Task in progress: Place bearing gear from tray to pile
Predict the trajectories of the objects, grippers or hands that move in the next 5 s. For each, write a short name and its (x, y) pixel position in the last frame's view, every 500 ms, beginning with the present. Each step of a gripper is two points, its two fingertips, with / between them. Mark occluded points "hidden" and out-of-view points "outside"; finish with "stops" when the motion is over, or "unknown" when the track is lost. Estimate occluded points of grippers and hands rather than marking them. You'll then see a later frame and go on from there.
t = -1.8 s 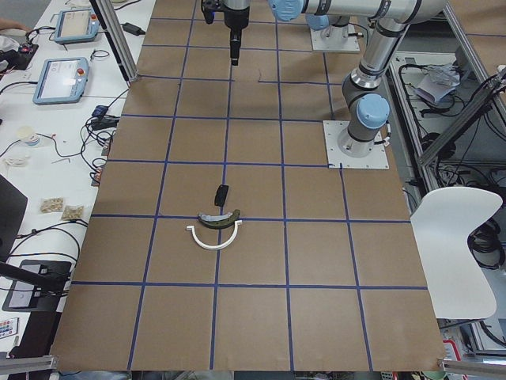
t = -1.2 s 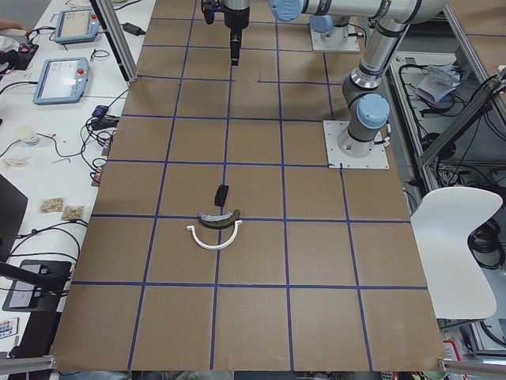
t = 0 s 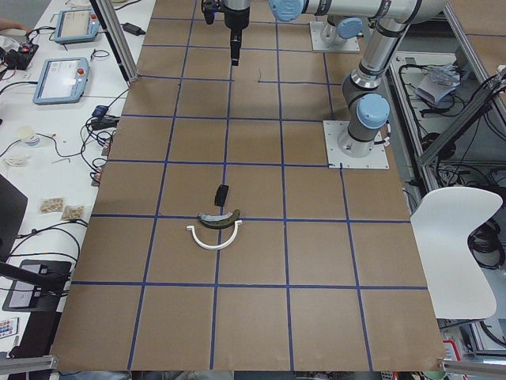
robot's left gripper: (235, 66)/(237, 49) (235, 66)/(237, 49) (235, 66)/(237, 49) (235, 66)/(236, 49) (235, 67)/(236, 50) (229, 60)/(228, 43) (226, 71)/(226, 56) (238, 87)/(237, 74) (238, 92)/(238, 79) (237, 95)/(237, 84) (237, 97)/(237, 91)
robot's right gripper: outside (240, 32)/(243, 29) (243, 54)/(244, 51) (241, 57)/(244, 51) (236, 35)/(242, 25) outside outside outside outside outside outside

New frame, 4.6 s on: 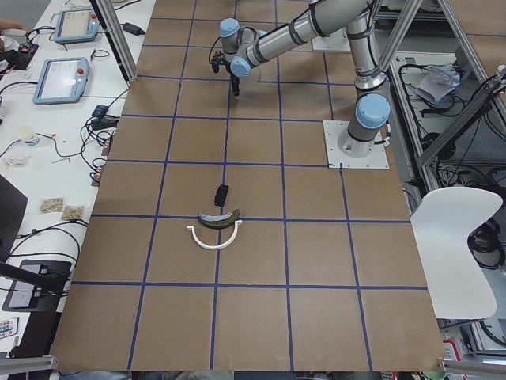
small black bearing gear: (236, 93) (236, 93) (229, 110) (221, 129) (228, 166) (235, 194) (238, 202) stops
robot's left gripper: (237, 96)/(237, 85) (237, 96)/(237, 92) (229, 96)/(230, 93) (222, 129)/(223, 125) (227, 179)/(230, 175) (234, 195)/(237, 190) (233, 200)/(240, 186) (219, 174)/(226, 156) (209, 133)/(212, 114) (214, 102)/(214, 84) (219, 96)/(218, 78)
robot's right gripper: outside outside outside outside outside outside outside outside outside (239, 13)/(237, 11) (238, 37)/(237, 34)

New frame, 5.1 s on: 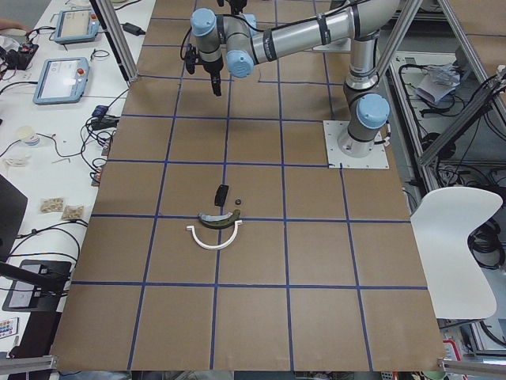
small black bearing gear: hidden hidden (245, 77) (245, 78) (245, 79) (246, 81) (245, 81) (243, 81) (241, 80) (233, 113) (232, 144)
robot's left gripper: (220, 96)/(218, 78) (224, 99)/(223, 81) (232, 88)/(229, 72) (240, 83)/(238, 69) (248, 87)/(246, 75) (247, 85)/(247, 76) (247, 84)/(246, 76) (247, 82)/(246, 77) (242, 82)/(241, 79) (231, 111)/(231, 107) (235, 157)/(237, 153)
robot's right gripper: (238, 38)/(237, 36) (239, 40)/(234, 30) (232, 20)/(226, 9) outside outside stops

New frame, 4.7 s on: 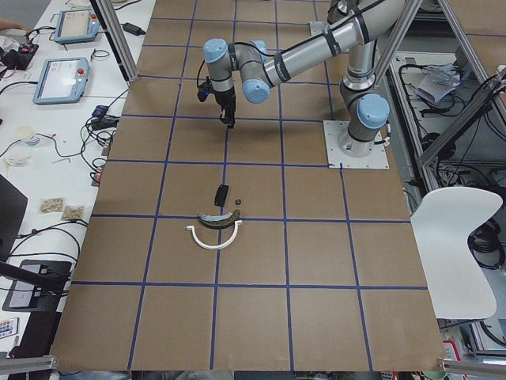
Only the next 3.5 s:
small black bearing gear: (230, 126) (233, 155) (236, 183) (237, 191) stops
robot's left gripper: (232, 130)/(233, 126) (238, 171)/(241, 167) (240, 185)/(242, 180) (241, 192)/(243, 187) (239, 196)/(241, 191) (232, 196)/(237, 184) (227, 167)/(235, 151) (228, 100)/(231, 85)

